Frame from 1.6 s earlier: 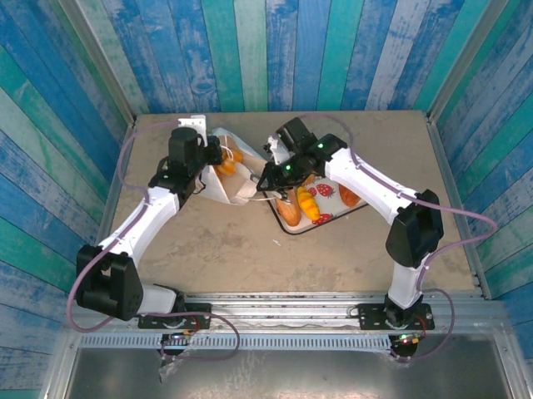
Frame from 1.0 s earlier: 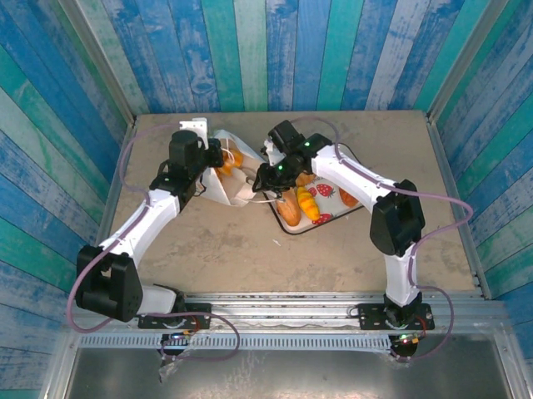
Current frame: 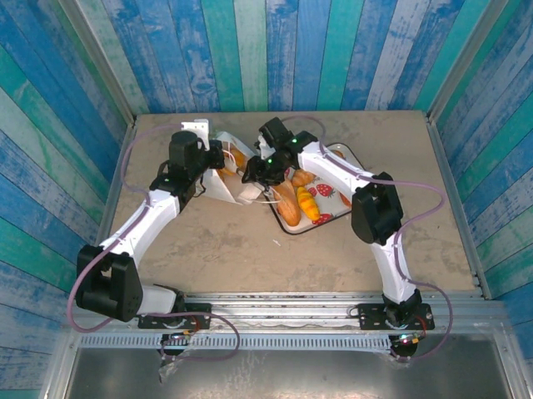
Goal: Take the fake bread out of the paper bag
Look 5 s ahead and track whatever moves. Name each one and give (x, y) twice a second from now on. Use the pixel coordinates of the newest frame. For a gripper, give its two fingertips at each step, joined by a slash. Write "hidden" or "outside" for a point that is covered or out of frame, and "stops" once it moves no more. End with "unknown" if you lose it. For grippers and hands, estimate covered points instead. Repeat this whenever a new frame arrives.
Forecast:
white-tipped tongs: (246, 175) (249, 176) (255, 180) (270, 190) (309, 192) (347, 204) (342, 210) (338, 206) stops
round ring bread: (232, 159) (234, 160) (237, 162) (246, 168) (289, 161) (334, 172) (328, 186) (324, 182) stops
robot's right gripper: (244, 181)/(257, 184) (245, 178)/(253, 180) (251, 183)/(259, 184) (264, 195)/(271, 197) (301, 195)/(307, 197) (343, 206)/(348, 211) (338, 213)/(343, 218) (334, 209)/(339, 214) (334, 207)/(342, 216) (338, 209)/(347, 218) (338, 210)/(345, 216)

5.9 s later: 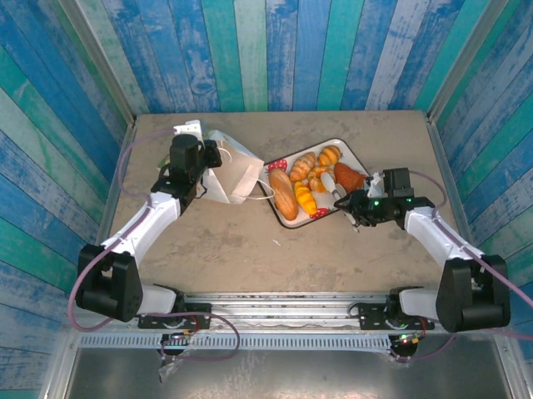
paper bag: (215, 166) (215, 166) (216, 167) (222, 168) (224, 172) stops
white-tipped tongs: (341, 201) (342, 197) (322, 194) (266, 196) (251, 193) (245, 194) (240, 195) (236, 192) (231, 190) (232, 191) (242, 194)
robot's left gripper: (212, 141)/(212, 141) (212, 141)/(212, 141) (213, 141)/(213, 141) (217, 141)/(217, 141) (222, 145)/(222, 145) (227, 148)/(227, 148) (226, 149)/(226, 150) stops
robot's right gripper: (336, 205)/(345, 213) (340, 203)/(349, 210) (319, 198)/(327, 201) (259, 202)/(268, 202) (250, 200)/(261, 200) (245, 201)/(257, 202) (236, 206)/(248, 209) (233, 203)/(247, 207) (227, 202)/(240, 205) (229, 203)/(237, 205) (239, 204)/(245, 205)

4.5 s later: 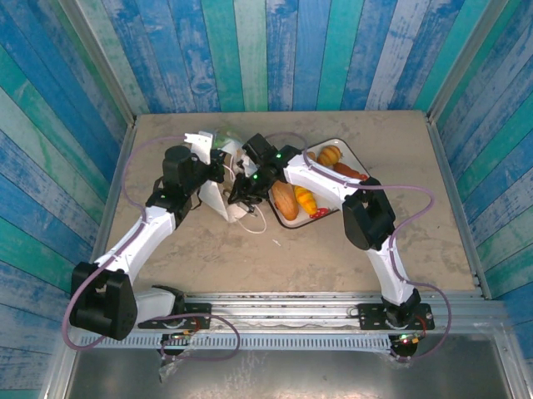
paper bag: (221, 172) (222, 173) (221, 172) (218, 171) (213, 169) (209, 163) (206, 161) (205, 161) (208, 163) stops
white-tipped tongs: (232, 191) (242, 194) (251, 197) (260, 204) (268, 212) (275, 220) (295, 217) (322, 205) (329, 196) (324, 196) (321, 197)
long braided bread: (222, 172) (222, 176) (227, 179) (230, 184) (234, 190) (238, 196) (263, 188) (302, 170) (319, 161) (318, 164) (316, 168)
robot's left gripper: (226, 150)/(226, 150) (222, 150)/(222, 150) (218, 150)/(218, 150) (214, 148)/(214, 148) (213, 147)/(213, 147) (211, 139)/(211, 139) (208, 134)/(208, 134) (209, 136)/(209, 136) (210, 138)/(210, 138) stops
robot's right gripper: (229, 203)/(237, 205) (240, 204)/(245, 205) (250, 204)/(256, 204) (255, 210)/(261, 210) (264, 218)/(269, 218) (268, 227)/(273, 227) (287, 234)/(292, 233) (320, 209)/(326, 211) (324, 197)/(328, 201) (320, 197)/(324, 201) (315, 198)/(320, 202)

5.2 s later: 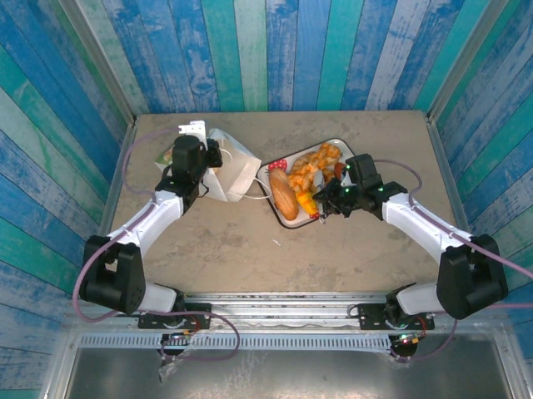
paper bag: (211, 165) (211, 165) (211, 165) (211, 165) (212, 165) (216, 166) (222, 175) stops
white-tipped tongs: (320, 196) (319, 197) (320, 198) (327, 200) (329, 200) (292, 194) (264, 200) (251, 203) (244, 198) (241, 195) (240, 193)
long braided bread: (315, 168) (313, 169) (312, 171) (312, 176) stops
pale striped pastry: hidden hidden hidden hidden (207, 165) (210, 169) (215, 176) stops
robot's left gripper: (213, 140)/(213, 140) (213, 140)/(213, 140) (213, 140)/(213, 140) (213, 140)/(213, 140) (212, 139)/(212, 139) (213, 139)/(213, 139) (211, 151)/(211, 151) (216, 152)/(216, 152) stops
robot's right gripper: (315, 198)/(319, 202) (313, 199)/(318, 204) (313, 201)/(320, 207) (322, 201)/(329, 207) (322, 202)/(328, 207) (287, 200)/(294, 202) (259, 206)/(267, 206) (247, 208)/(256, 209) (238, 202)/(250, 205) (239, 201)/(252, 204) (237, 198)/(250, 200)

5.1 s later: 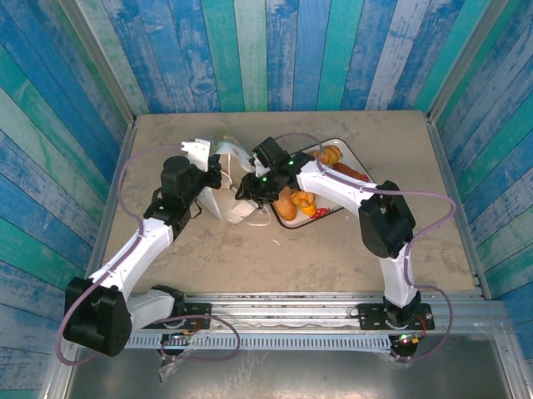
paper bag: (222, 176) (221, 175) (221, 176) (216, 175) (211, 175) (210, 173) (211, 173) (212, 171) (209, 167) stops
white-tipped tongs: (240, 193) (236, 193) (237, 191) (247, 194) (254, 195) (256, 197) (257, 198) (258, 199) (257, 209) (262, 211) (266, 212)
pale striped pastry: (212, 177) (212, 177) (213, 180) (217, 179) (222, 179) (223, 171) (225, 168) (230, 175) (227, 184) (228, 188) (229, 191)
robot's left gripper: (219, 154)/(219, 154) (219, 155)/(219, 155) (215, 154)/(215, 154) (210, 153)/(210, 153) (207, 151)/(207, 151) (209, 150)/(209, 150) (212, 151)/(212, 151) (211, 147)/(211, 147) stops
robot's right gripper: (237, 198)/(249, 201) (234, 199)/(245, 201) (237, 200)/(243, 201) (245, 203)/(251, 203) (253, 206)/(259, 203) (253, 195)/(258, 190) (261, 191)/(264, 185) (264, 197)/(266, 191) (264, 214)/(265, 205) (266, 220)/(269, 210) (269, 224)/(274, 212)

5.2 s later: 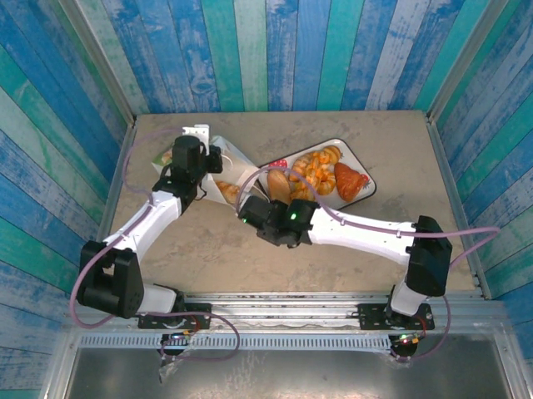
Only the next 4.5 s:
white-tipped tongs: (268, 212) (263, 208) (257, 208) (258, 206) (255, 207) (251, 209) (252, 208) (264, 199) (301, 198) (331, 203)
pale striped pastry: (229, 193) (225, 194) (223, 194) (224, 196) (224, 194) (223, 193) (225, 194) (235, 180) (281, 168) (321, 166)
robot's left gripper: (215, 147)/(215, 147) (217, 150)/(217, 150) (217, 151)/(217, 151) (217, 151)/(217, 151) (218, 152)/(218, 152) (219, 152)/(219, 152) (220, 153)/(220, 153) (215, 151)/(215, 151) (206, 149)/(206, 149) (203, 148)/(203, 148)
robot's right gripper: (269, 223)/(275, 210) (264, 216)/(273, 206) (258, 215)/(267, 206) (259, 211)/(269, 204) (254, 208)/(265, 199) (251, 213)/(263, 204) (251, 215)/(261, 208) (258, 208)/(267, 203) (289, 202)/(299, 199) (342, 220)/(353, 222)

